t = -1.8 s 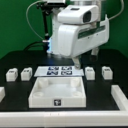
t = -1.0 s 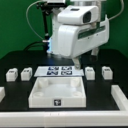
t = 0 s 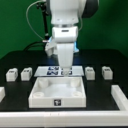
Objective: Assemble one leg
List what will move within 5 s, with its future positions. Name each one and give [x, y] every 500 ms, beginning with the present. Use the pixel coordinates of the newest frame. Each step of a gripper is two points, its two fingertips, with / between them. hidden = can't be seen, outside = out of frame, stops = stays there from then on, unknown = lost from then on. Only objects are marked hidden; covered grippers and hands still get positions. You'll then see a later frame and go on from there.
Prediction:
white square tabletop: [58, 92] [58, 92] [57, 93] [57, 94] [66, 96] [78, 98] [89, 100] stops
robot gripper: [66, 76]/[67, 67] [61, 89]/[61, 78] [61, 87]/[61, 80] [61, 85]/[61, 82] [68, 86]/[68, 84] [77, 89]/[76, 86] [86, 91]/[85, 88] [86, 95]/[84, 85] [87, 94]/[84, 82] [91, 81]/[91, 71] [96, 75]/[105, 69]

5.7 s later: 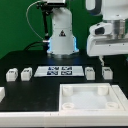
white table leg with tags: [107, 73] [107, 73] [107, 73] [107, 73] [107, 73] [109, 73] [105, 62] [102, 52] [98, 45] [101, 44] [110, 48]
robot gripper: [104, 66]/[125, 66] [101, 67]/[123, 67] [99, 68]/[120, 68] [98, 71]/[119, 72] [100, 73]/[117, 74] [104, 74]/[113, 74] [101, 62]/[110, 62] [97, 51]/[107, 50] [92, 43]/[103, 42] [95, 41]/[108, 40] [103, 43]/[118, 41]

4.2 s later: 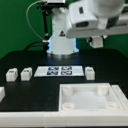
white table leg with tags: [96, 42] [105, 46] [112, 49] [116, 57] [116, 71] [113, 83] [114, 88] [114, 88] [114, 90] [113, 92] [115, 92]
robot gripper: [91, 40]/[102, 39] [98, 42]/[112, 40] [104, 44]/[120, 41] [107, 52]/[124, 48] [108, 67]/[125, 63] [104, 78]/[121, 74] [105, 83]/[122, 79] [106, 83]/[122, 79] [105, 85]/[121, 81] [105, 87]/[121, 84] [101, 88]/[125, 84]

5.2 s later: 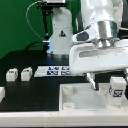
white table leg with tags: [116, 93] [116, 93] [116, 93] [116, 93] [115, 93] [112, 92] [112, 92] [115, 92] stops
robot gripper: [98, 89]/[127, 84] [98, 89]/[127, 84] [99, 84]/[127, 79] [100, 89]/[127, 84] [99, 92]/[127, 85] [104, 89]/[118, 90] [106, 87]/[117, 92] [112, 87]/[118, 93] [108, 87]/[122, 90] [104, 88]/[126, 86] [104, 87]/[127, 86]

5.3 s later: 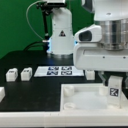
robot gripper: [107, 86]/[124, 88] [110, 87]/[121, 92] [109, 86]/[124, 96] [103, 87]/[126, 92] [102, 89]/[126, 88] [106, 89]/[121, 90] [107, 88]/[119, 93] [111, 87]/[120, 95] [103, 86]/[126, 95] [101, 89]/[127, 90] [109, 89]/[124, 90]

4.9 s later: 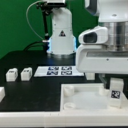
robot gripper: [109, 89]/[125, 90] [109, 89]/[121, 93] [108, 89]/[120, 95] [103, 90]/[124, 94] [99, 91]/[127, 93] [103, 92]/[126, 92] [106, 90]/[118, 96] [111, 90]/[115, 97] [103, 89]/[126, 98] [101, 93]/[127, 92] [104, 93]/[127, 90]

